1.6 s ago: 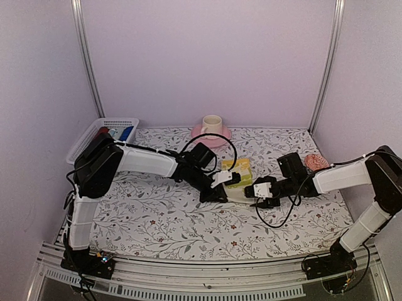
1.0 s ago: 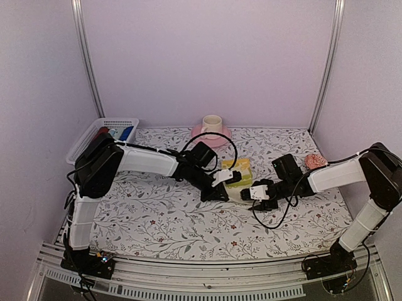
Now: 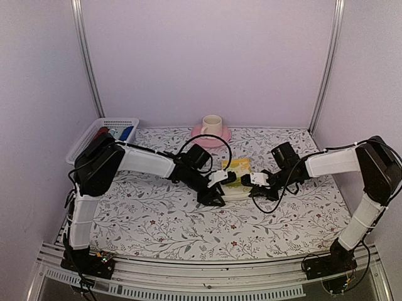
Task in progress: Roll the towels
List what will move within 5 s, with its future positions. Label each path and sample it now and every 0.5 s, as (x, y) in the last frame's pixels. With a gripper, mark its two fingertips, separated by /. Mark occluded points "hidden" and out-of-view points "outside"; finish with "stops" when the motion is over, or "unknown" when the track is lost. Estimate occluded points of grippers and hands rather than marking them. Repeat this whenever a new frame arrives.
robot's left gripper: (223, 196)/(223, 204) (222, 194)/(223, 199) (221, 192)/(222, 197) (225, 179)/(227, 185) (232, 185)/(234, 191) (228, 187)/(230, 192) stops
robot's right gripper: (250, 195)/(250, 195) (251, 197)/(251, 197) (252, 194)/(252, 194) (252, 193)/(252, 192) (251, 193)/(251, 193) (252, 194)/(252, 192) (252, 194)/(252, 191) (255, 177)/(255, 177) (254, 190)/(254, 190) (254, 189)/(254, 188) (262, 197)/(261, 184)

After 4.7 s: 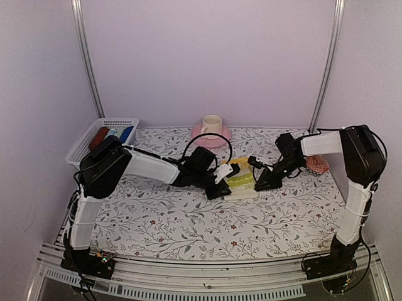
yellow patterned towel: (239, 179) (239, 179) (239, 179) (239, 180) (238, 181) (237, 183) (237, 186) stops
robot's left gripper: (228, 188)/(230, 194) (228, 190)/(230, 195) (228, 188)/(231, 192) (228, 187)/(230, 191) (214, 181)/(221, 195) (213, 186)/(216, 205) (224, 189)/(225, 209) (229, 199)/(228, 215) (229, 206)/(229, 206) stops
robot's right gripper: (256, 189)/(256, 187) (259, 208)/(256, 195) (253, 205)/(250, 193) (248, 197)/(248, 191) (246, 197)/(245, 196) (246, 197)/(246, 197) (247, 205)/(247, 205) (248, 205)/(248, 205) (248, 204)/(248, 204) (252, 199)/(251, 194) (258, 200)/(256, 195)

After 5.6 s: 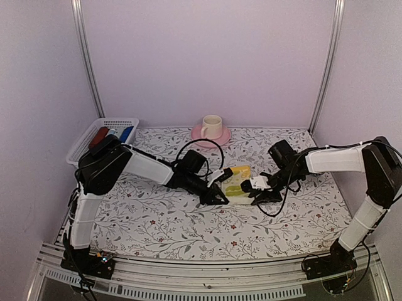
robot's left gripper: (226, 201)/(226, 202) (226, 201)/(226, 201) (225, 198)/(227, 202) (210, 189)/(215, 202) (223, 189)/(223, 208) (226, 193)/(225, 211) (229, 203)/(228, 209) (230, 205)/(229, 207) stops
robot's right gripper: (252, 204)/(249, 198) (250, 204)/(248, 197) (249, 204)/(248, 198) (248, 201)/(247, 200) (248, 204)/(248, 203) (250, 206)/(250, 204) (251, 206)/(251, 205) (252, 207)/(251, 202) (260, 206)/(256, 193) (257, 208)/(252, 192) (253, 208)/(250, 198)

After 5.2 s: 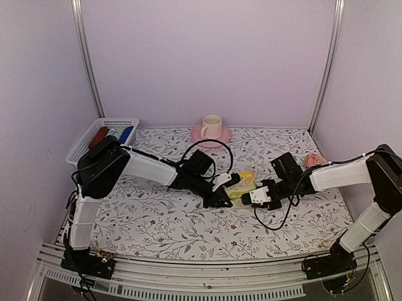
robot's left gripper: (230, 204)/(230, 205) (226, 199)/(228, 209) (220, 191)/(223, 207) (232, 196)/(232, 213) (231, 201)/(231, 209) (234, 206)/(234, 207) (237, 206)/(237, 207) (238, 203)/(239, 204) (238, 203)/(239, 204) (235, 200)/(236, 206) (222, 194)/(225, 207)
robot's right gripper: (252, 206)/(250, 199) (250, 205)/(250, 202) (251, 203)/(250, 201) (251, 202)/(250, 201) (252, 204)/(252, 203) (255, 205)/(253, 199) (263, 206)/(260, 194) (260, 209)/(256, 197) (256, 207)/(254, 199) (253, 203)/(253, 201) (253, 201)/(252, 200)

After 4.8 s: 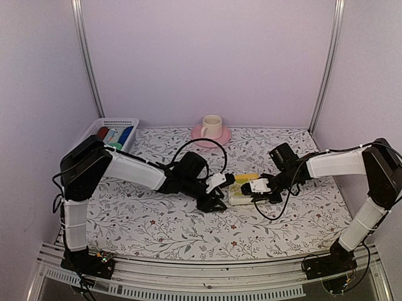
yellow patterned towel: (244, 189) (246, 191) (247, 193) (247, 196) (247, 197) (248, 196) (250, 194) (252, 192) (252, 190) stops
robot's left gripper: (223, 197)/(226, 209) (232, 194)/(233, 210) (235, 198)/(234, 213) (237, 204)/(235, 218) (237, 206)/(236, 211) (237, 208)/(237, 209) (240, 205)/(241, 206) (240, 201)/(240, 202) (241, 199)/(241, 200) stops
robot's right gripper: (252, 200)/(252, 199) (253, 201)/(253, 200) (253, 205)/(253, 204) (254, 208)/(253, 207) (254, 209)/(253, 208) (258, 204)/(255, 198) (264, 207)/(260, 195) (262, 202)/(259, 190) (265, 205)/(262, 190) (259, 206)/(256, 193) (258, 204)/(255, 191)

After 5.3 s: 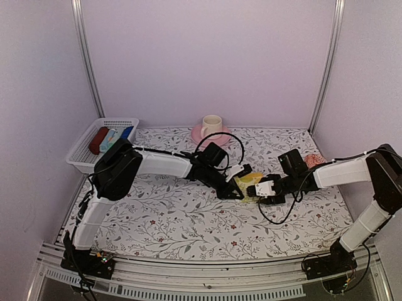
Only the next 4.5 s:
robot's left gripper: (240, 196)/(241, 197) (239, 195)/(240, 198) (221, 189)/(226, 201) (229, 194)/(231, 212) (237, 193)/(237, 213) (239, 196)/(239, 208) (240, 204)/(240, 206) (240, 203)/(241, 205) (237, 199)/(237, 201) (237, 198)/(237, 199)
robot's right gripper: (257, 202)/(255, 189) (255, 199)/(254, 193) (252, 200)/(252, 197) (254, 202)/(253, 200) (254, 203)/(253, 201) (254, 203)/(253, 201) (255, 204)/(253, 198) (264, 205)/(260, 193) (263, 204)/(259, 189) (256, 208)/(253, 195)

